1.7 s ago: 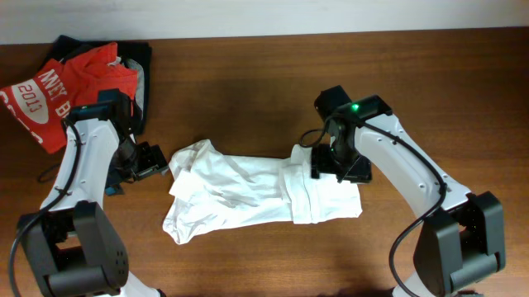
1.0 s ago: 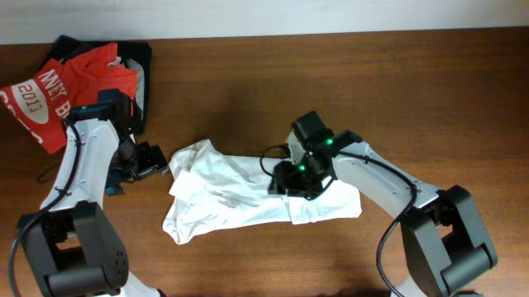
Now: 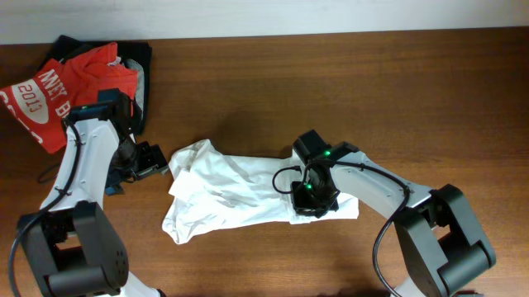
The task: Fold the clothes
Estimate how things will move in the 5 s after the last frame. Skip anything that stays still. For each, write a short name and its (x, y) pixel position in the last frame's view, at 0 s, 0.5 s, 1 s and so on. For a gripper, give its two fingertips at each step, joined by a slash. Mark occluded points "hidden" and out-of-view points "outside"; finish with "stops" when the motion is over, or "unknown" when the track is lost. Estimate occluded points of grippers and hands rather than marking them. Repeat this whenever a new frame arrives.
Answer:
white t-shirt: (255, 191) (250, 192) (246, 192) (241, 193) (241, 193) (239, 194) (239, 194) (240, 194) (241, 194) (244, 194) (247, 194)
robot's left gripper: (125, 190)/(160, 173) (125, 190)/(160, 173) (125, 190)/(160, 173) (125, 190)/(160, 173) (125, 189)/(160, 172) (125, 189)/(160, 172) (128, 185)/(165, 167) (140, 178)/(173, 163) (152, 182)/(182, 169) (186, 177)/(200, 171) (165, 175)/(165, 175)
robot's right gripper: (298, 214)/(302, 214) (273, 214)/(293, 219) (258, 213)/(287, 219) (262, 182)/(291, 185) (233, 180)/(258, 180) (266, 217)/(292, 217) (272, 191)/(311, 193) (377, 163)/(415, 183) stops

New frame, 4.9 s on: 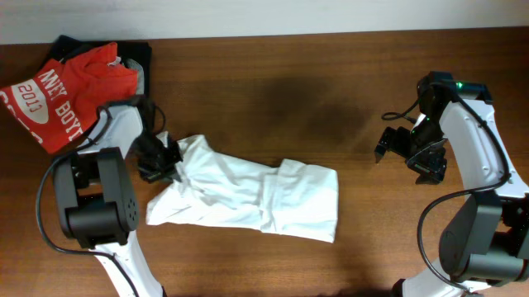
white t-shirt: (246, 194) (255, 195) (262, 196) (266, 197) (270, 198) (276, 193) (278, 190) stops
robot's left gripper: (179, 179)/(179, 179) (200, 165)/(201, 165) (280, 190)/(282, 191) (287, 191)/(314, 197) (279, 163)/(299, 165) (303, 146)/(321, 148) (293, 164)/(295, 164) (322, 174)/(322, 174) (304, 213)/(304, 213) (309, 212)/(315, 214) (193, 162)/(226, 157)

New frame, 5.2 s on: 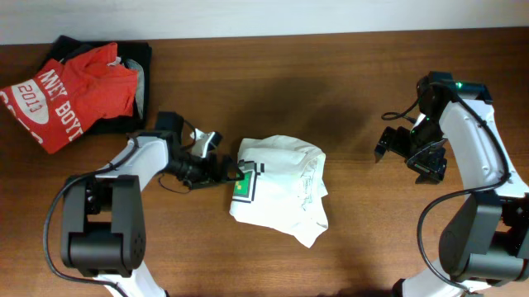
white t-shirt: (279, 188) (286, 181) (208, 97) (109, 63) (79, 80) (62, 94) stops
robot's left gripper: (215, 181)/(240, 176) (251, 182)/(252, 182) (180, 98)/(182, 98) (86, 60)/(87, 59) (40, 88)/(42, 86) (13, 105)/(32, 85) (80, 73)/(87, 68) (78, 100)/(116, 75) (148, 237)/(190, 226) (168, 184)/(211, 198) (150, 183)/(194, 189)

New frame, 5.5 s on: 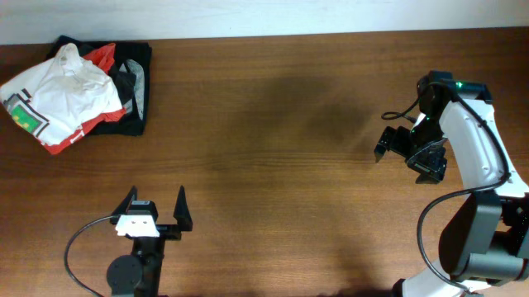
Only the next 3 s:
robot's right gripper: (378, 161)/(416, 181) (378, 161)/(416, 181) (378, 161)/(416, 181) (382, 153)/(427, 170) (382, 190)/(421, 193) (377, 173)/(417, 170) (367, 181)/(409, 177)

